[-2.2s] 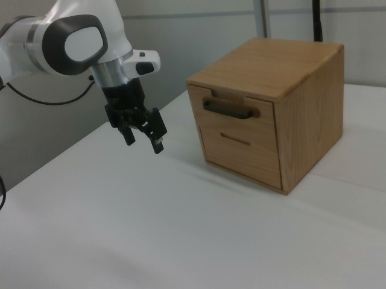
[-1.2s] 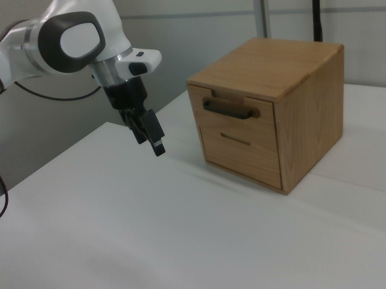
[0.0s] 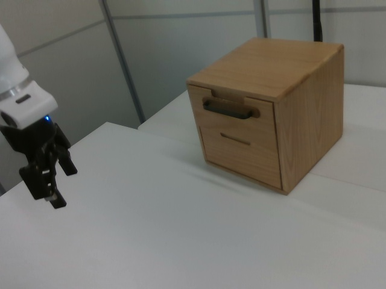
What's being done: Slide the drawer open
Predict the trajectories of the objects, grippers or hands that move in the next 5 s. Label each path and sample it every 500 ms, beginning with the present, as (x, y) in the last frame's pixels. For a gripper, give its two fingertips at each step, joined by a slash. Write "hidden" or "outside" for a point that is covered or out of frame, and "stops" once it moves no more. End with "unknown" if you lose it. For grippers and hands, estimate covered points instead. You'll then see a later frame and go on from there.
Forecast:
wooden drawer with black handle: (255, 101) (255, 101) (255, 101) (255, 101) (255, 101) (255, 101) (254, 101) (254, 101) (254, 102) (251, 105) (242, 113)
gripper: (63, 203)/(74, 174) (77, 199)/(102, 167) (122, 174)/(145, 142) (166, 149)/(180, 117) (198, 135)/(208, 103) (216, 133)/(224, 103) (223, 133)/(228, 106) (228, 128)/(231, 112) (229, 118)/(230, 112) (224, 122)/(225, 116) (207, 136)/(209, 131)

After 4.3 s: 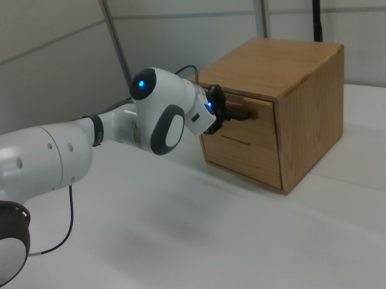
wooden drawer with black handle: (254, 102) (245, 110) (237, 118) (234, 121) (234, 121) (233, 121) (231, 123) (223, 130) (212, 139) (207, 143) (207, 143)
gripper: (228, 119)/(229, 113) (215, 130)/(216, 124) (195, 140)/(198, 134) (194, 141)/(198, 132) (192, 152)/(200, 129) (201, 154)/(208, 128) (201, 147)/(204, 136) (184, 159)/(186, 153) (169, 162)/(172, 156) (170, 153)/(172, 143) (162, 148)/(152, 133)

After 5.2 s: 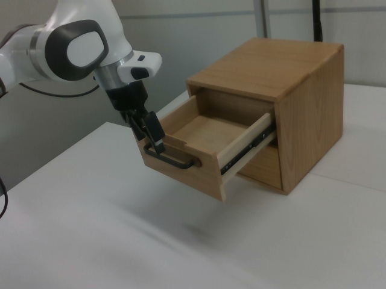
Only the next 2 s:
gripper: (161, 151)/(144, 139) (168, 150)/(143, 144) (173, 152)/(147, 146) (180, 154)/(152, 149) (180, 153)/(152, 149)

